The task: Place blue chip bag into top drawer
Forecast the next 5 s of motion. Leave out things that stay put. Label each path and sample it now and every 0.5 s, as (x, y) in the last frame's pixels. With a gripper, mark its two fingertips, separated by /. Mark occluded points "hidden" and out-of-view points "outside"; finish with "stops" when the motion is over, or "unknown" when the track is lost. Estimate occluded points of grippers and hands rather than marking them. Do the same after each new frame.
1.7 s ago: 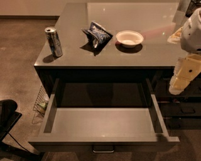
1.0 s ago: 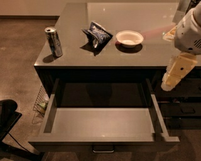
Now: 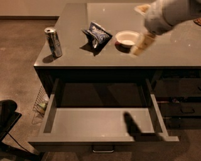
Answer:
blue chip bag: (97, 35) (97, 35) (97, 35) (97, 35) (97, 35) (97, 35) (97, 36) (96, 36) (96, 36) (104, 33) (116, 40)
white paper bowl: (130, 39) (130, 39) (130, 39) (130, 39) (130, 39) (130, 39) hidden hidden hidden (133, 39) (141, 40)
robot gripper: (133, 54)/(136, 9) (123, 47)/(129, 2) (107, 44)/(114, 3) (89, 43)/(94, 6) (81, 46)/(87, 14) (80, 48)/(86, 21) (80, 43)/(85, 26) (80, 39)/(84, 30) (80, 40)/(84, 32) (90, 32)/(91, 27) (104, 22)/(105, 19)

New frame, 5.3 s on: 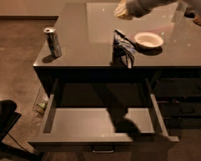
robot gripper: (116, 16)/(116, 12) (125, 11)/(125, 7) (124, 22)/(125, 8) (119, 42)/(121, 12) (113, 62)/(117, 17) (113, 60)/(118, 14) (109, 58)/(115, 16) (107, 60)/(110, 29) (108, 60)/(108, 47) (108, 54)/(108, 50) (107, 54)/(108, 50)

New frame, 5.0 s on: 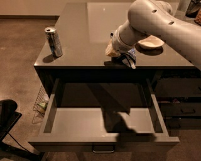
robot gripper: (107, 54)/(108, 50) (118, 33)/(117, 29) (141, 11)/(140, 7) (143, 13)/(142, 5) (140, 20)/(141, 2) (140, 27)/(142, 0) (143, 37)/(147, 0) (136, 45)/(140, 0) (131, 51)/(137, 0) (120, 61)/(121, 15) (116, 66)/(116, 25)

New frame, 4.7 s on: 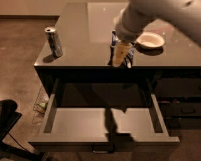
blue chip bag: (122, 48) (122, 48) (122, 47) (120, 46) (116, 44) (105, 35) (102, 36) (103, 53) (99, 76) (90, 92) (82, 108)
robot gripper: (116, 65)/(116, 20) (116, 67)/(117, 27) (120, 64)/(121, 34) (124, 55)/(123, 38) (121, 41)/(121, 36) (111, 31)/(111, 26) (112, 31)/(112, 25) (118, 48)/(117, 40) (111, 72)/(110, 64) (99, 88)/(98, 82) (87, 104)/(85, 99)

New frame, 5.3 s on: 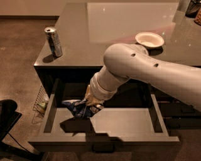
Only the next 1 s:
blue chip bag: (82, 108) (83, 112) (87, 119)
robot gripper: (86, 104)/(85, 99) (87, 108)/(84, 98) (91, 117)/(82, 90)

